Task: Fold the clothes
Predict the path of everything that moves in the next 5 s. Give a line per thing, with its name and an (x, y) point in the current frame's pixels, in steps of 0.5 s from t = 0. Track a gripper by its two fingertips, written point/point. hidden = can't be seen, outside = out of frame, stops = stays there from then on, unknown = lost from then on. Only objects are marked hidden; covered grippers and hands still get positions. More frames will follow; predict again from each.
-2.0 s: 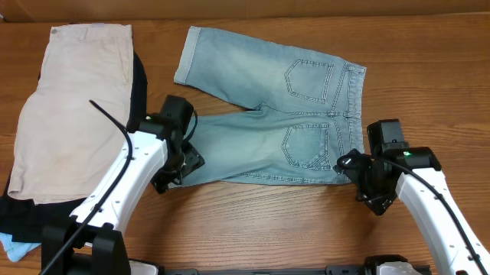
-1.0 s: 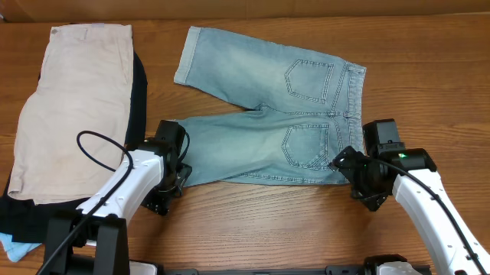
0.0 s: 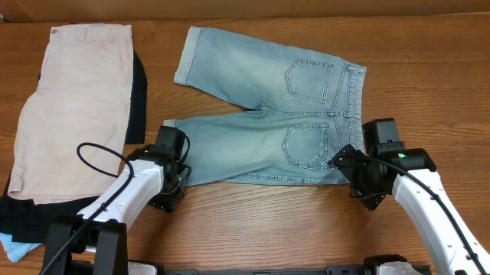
light blue denim shorts: (274, 112) (274, 112) (274, 112) (274, 112) (274, 112) (270, 115) (269, 115) (273, 112) (278, 113) (277, 126) (279, 125)
robot's left gripper: (167, 204)/(178, 180) (173, 193)/(178, 182) (175, 188)/(177, 184) (175, 187)/(176, 186) (175, 187)/(175, 186) (171, 191)/(171, 191) (170, 189)/(170, 189) (168, 154)/(168, 154) (149, 112)/(149, 112) (156, 95)/(156, 95) (196, 69)/(196, 69)
robot's right gripper: (332, 166)/(358, 194) (332, 167)/(358, 195) (332, 168)/(358, 196) (331, 165)/(357, 193) (333, 161)/(358, 189) (336, 164)/(359, 188) (333, 175)/(352, 196) (344, 185)/(344, 185) (360, 174)/(361, 175) (360, 188)/(361, 188) (357, 169)/(358, 170)

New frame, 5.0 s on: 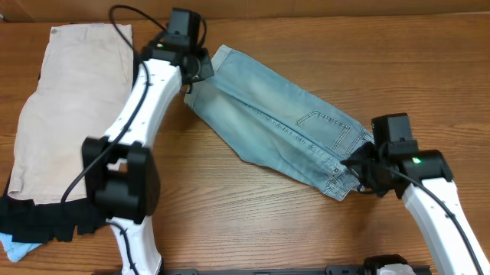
robot's left gripper: (196, 69)/(196, 69) (200, 48)/(209, 45) (184, 51)/(218, 42) (192, 70)/(225, 73) (194, 91)/(225, 95) (172, 127)/(205, 127) (173, 124)/(206, 125) (205, 105)/(212, 106) (212, 97)/(217, 98) (199, 78)/(232, 79) (191, 54)/(227, 55)
robot's right gripper: (357, 169)/(358, 170) (373, 146)/(376, 150) (363, 130)/(389, 157) (336, 128)/(367, 146) (336, 125)/(366, 142) (336, 122)/(366, 139) (337, 122)/(367, 139) (337, 121)/(367, 138) (336, 122)/(366, 139) (351, 135)/(383, 156) (345, 153)/(374, 172)

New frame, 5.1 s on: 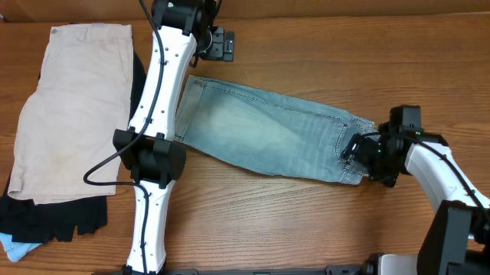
light blue denim shorts: (271, 131) (266, 128) (281, 127) (295, 125) (296, 125) (278, 127) (270, 128) (270, 128) (275, 127) (295, 125) (295, 125)
robot's right gripper: (342, 154)/(371, 173) (343, 159)/(348, 164) (391, 139)/(395, 144) (398, 98)/(403, 101) (297, 101)/(301, 101) (245, 99)/(258, 101) (255, 101)/(288, 111) (288, 148)/(289, 148) (304, 157)/(305, 157) (352, 115)/(369, 129) (320, 120)/(340, 136)

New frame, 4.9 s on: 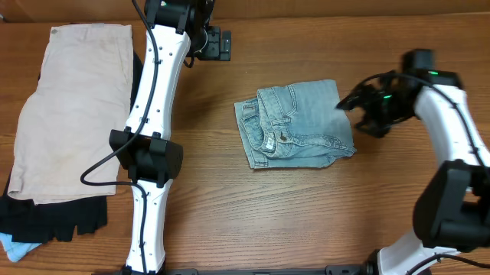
light blue denim shorts: (295, 125) (295, 125) (307, 122) (327, 116) (344, 110) (349, 102) (392, 91) (424, 81) (416, 76) (408, 72) (403, 70)
robot's right gripper: (334, 110)/(352, 127) (303, 151)/(324, 163) (339, 125)/(364, 147) (358, 112)/(374, 141) (329, 132)/(347, 160) (345, 135)/(347, 138) (409, 97)/(411, 99) (406, 84)/(409, 86) (383, 83)/(386, 85) (379, 83)/(402, 106) (421, 72)/(429, 80)

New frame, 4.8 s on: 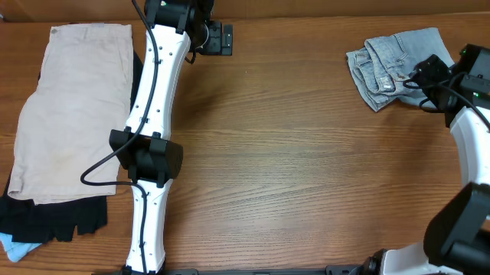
light blue denim shorts: (403, 70) (403, 70) (403, 62) (400, 53) (390, 49) stops
robot's right gripper: (417, 66)/(435, 86) (412, 84)/(418, 91) (410, 78)/(416, 84) (399, 70)/(405, 76) (381, 54)/(403, 74) (473, 6)/outside outside (477, 95)/outside (415, 128)/(453, 134) (371, 148)/(408, 154) (367, 151)/(404, 157)

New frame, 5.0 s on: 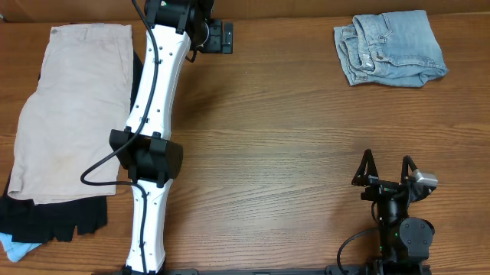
robot's left gripper: (191, 45)/(228, 44) (191, 45)/(228, 44) (201, 45)/(238, 46) (181, 23)/(226, 24) (140, 87)/(179, 77) (126, 145)/(157, 130) (126, 161)/(156, 148) (126, 167)/(163, 159) (115, 167)/(154, 159) (108, 170)/(147, 159) (108, 170)/(147, 159)

